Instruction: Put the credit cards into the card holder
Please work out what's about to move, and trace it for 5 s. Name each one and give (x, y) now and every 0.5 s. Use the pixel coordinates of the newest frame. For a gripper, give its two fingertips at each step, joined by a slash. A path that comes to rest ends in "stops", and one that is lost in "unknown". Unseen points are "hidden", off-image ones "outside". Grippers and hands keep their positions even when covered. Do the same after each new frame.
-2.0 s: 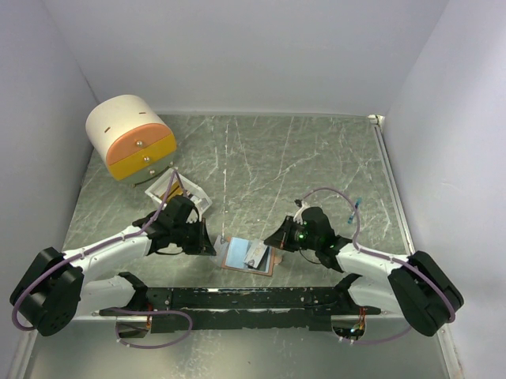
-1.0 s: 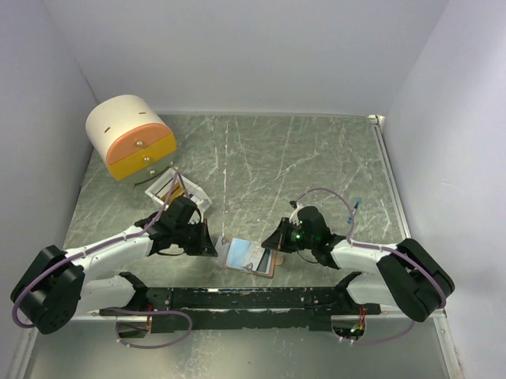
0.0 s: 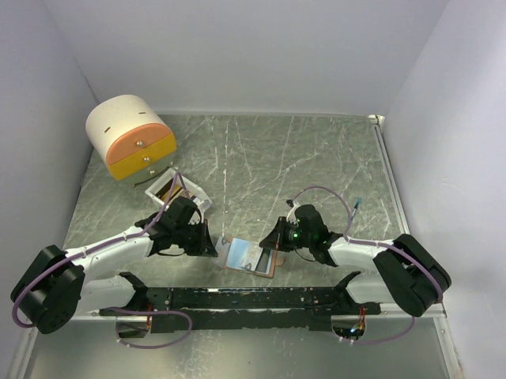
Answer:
silver credit card: (221, 251) (221, 251) (222, 253) (223, 256) (223, 255) (221, 251) (218, 248) (215, 243) (183, 204) (168, 205) (178, 215)
robot's left gripper: (217, 255)/(217, 255) (217, 255)/(217, 255) (217, 257)/(217, 257) (218, 260)/(218, 260) (219, 261)/(219, 261) (220, 262)/(220, 262) (220, 263)/(220, 263) (211, 247)/(211, 247) (175, 208)/(175, 208) (169, 213)/(169, 213) (173, 219)/(173, 219)
robot's right gripper: (260, 245)/(261, 245) (259, 245)/(259, 245) (257, 243)/(258, 243) (257, 234)/(268, 235) (249, 249)/(265, 253) (241, 253)/(257, 256) (239, 254)/(253, 257) (235, 256)/(253, 258) (236, 257)/(257, 258) (234, 258)/(254, 257) (237, 258)/(250, 257)

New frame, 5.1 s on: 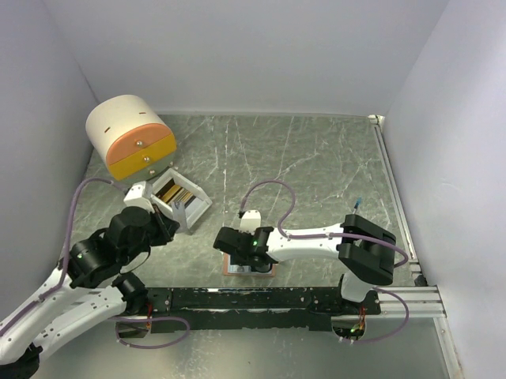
silver credit card: (180, 217) (168, 205) (145, 200) (159, 211) (174, 216) (194, 228) (213, 239) (226, 246) (233, 251) (239, 254) (245, 256)
robot's left gripper: (179, 223)/(179, 223) (168, 213)/(168, 213) (146, 210)/(146, 210) (158, 218)/(158, 218) (172, 222)/(172, 222) (193, 236)/(193, 236) (213, 244)/(213, 244) (220, 250)/(220, 250) (228, 255)/(228, 255) (234, 257)/(234, 257) (240, 261)/(240, 261)
robot's right gripper: (236, 257)/(249, 257) (229, 254)/(247, 253) (229, 257)/(246, 256) (231, 257)/(243, 256) (234, 256)/(246, 255) (238, 256)/(250, 256) (240, 254)/(252, 254) (242, 253)/(252, 254) (241, 252)/(251, 253) (244, 250)/(261, 252) (256, 248)/(266, 249)

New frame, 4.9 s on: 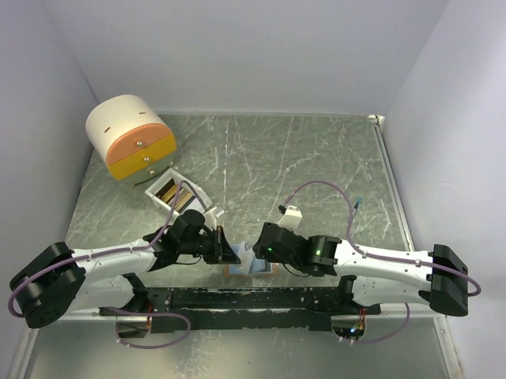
robot's right gripper: (254, 247)/(266, 249) (258, 252)/(266, 252) (265, 256)/(270, 257) (266, 257)/(270, 257) (265, 257)/(269, 257) (265, 256)/(270, 257) (268, 258)/(275, 260) (267, 260)/(273, 261) stops

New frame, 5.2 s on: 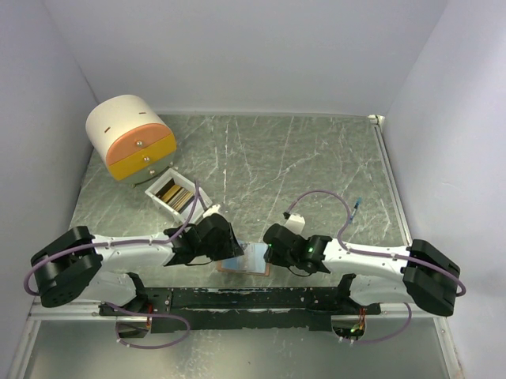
robot's left gripper: (234, 254)/(243, 252) (238, 252)/(246, 251) (242, 252)/(248, 252) (227, 255)/(235, 253) (238, 248)/(247, 247) (241, 250)/(250, 249) (246, 251)/(255, 250) (249, 251)/(257, 250) (243, 244)/(256, 243) (218, 201)/(232, 205) (180, 183)/(194, 191)
robot's right gripper: (265, 256)/(272, 257) (265, 256)/(271, 257) (265, 256)/(270, 257) (265, 253)/(271, 254) (265, 253)/(271, 254) (267, 254)/(272, 255) (266, 254)/(271, 255) (266, 254)/(271, 255) (265, 249)/(274, 251) (265, 242)/(277, 243) (268, 238)/(280, 239)

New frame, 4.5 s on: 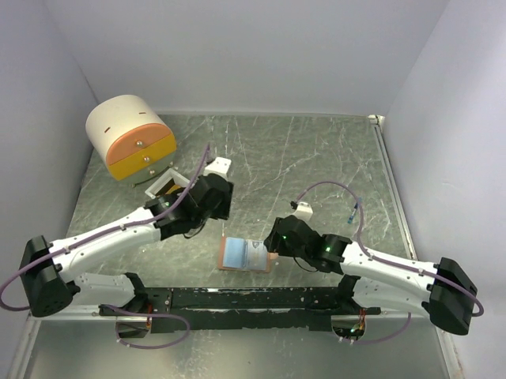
robot's left gripper: (215, 199)/(229, 203) (180, 183)/(193, 192) (177, 189)/(188, 200) (180, 194)/(190, 206) (174, 187)/(184, 198) (166, 183)/(176, 192) (159, 180)/(169, 189) (159, 181)/(168, 190) (158, 182)/(166, 190) stops
robot's right gripper: (265, 241)/(277, 243) (268, 238)/(280, 239) (268, 234)/(280, 235) (268, 233)/(280, 234) (269, 232)/(281, 234) stops

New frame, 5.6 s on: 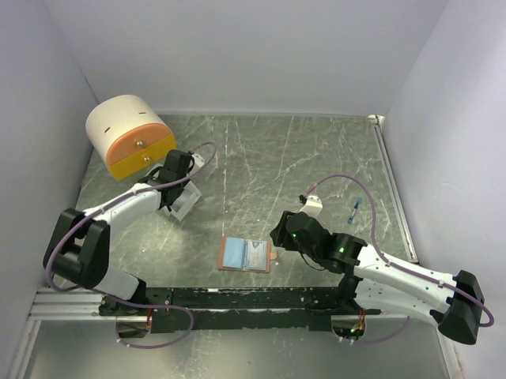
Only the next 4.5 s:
silver credit card: hidden hidden (212, 198) (219, 205) (223, 208) (226, 210) (227, 216) (226, 221) (227, 223) (234, 226)
robot's left gripper: (165, 184)/(165, 184) (178, 180)/(178, 180) (204, 192)/(204, 192) (213, 209)/(213, 209) (216, 208)/(216, 208) (218, 204)/(218, 204) (219, 214)/(219, 214) (219, 220)/(219, 220) (219, 223)/(219, 223) (217, 227)/(219, 225)
robot's right gripper: (272, 233)/(284, 234) (263, 229)/(274, 230) (247, 226)/(253, 227) (238, 219)/(243, 220) (234, 214)/(237, 216) (238, 218)/(244, 219) (234, 221)/(238, 222) (235, 222)/(235, 222) (234, 224)/(236, 224) (239, 224)/(239, 224)

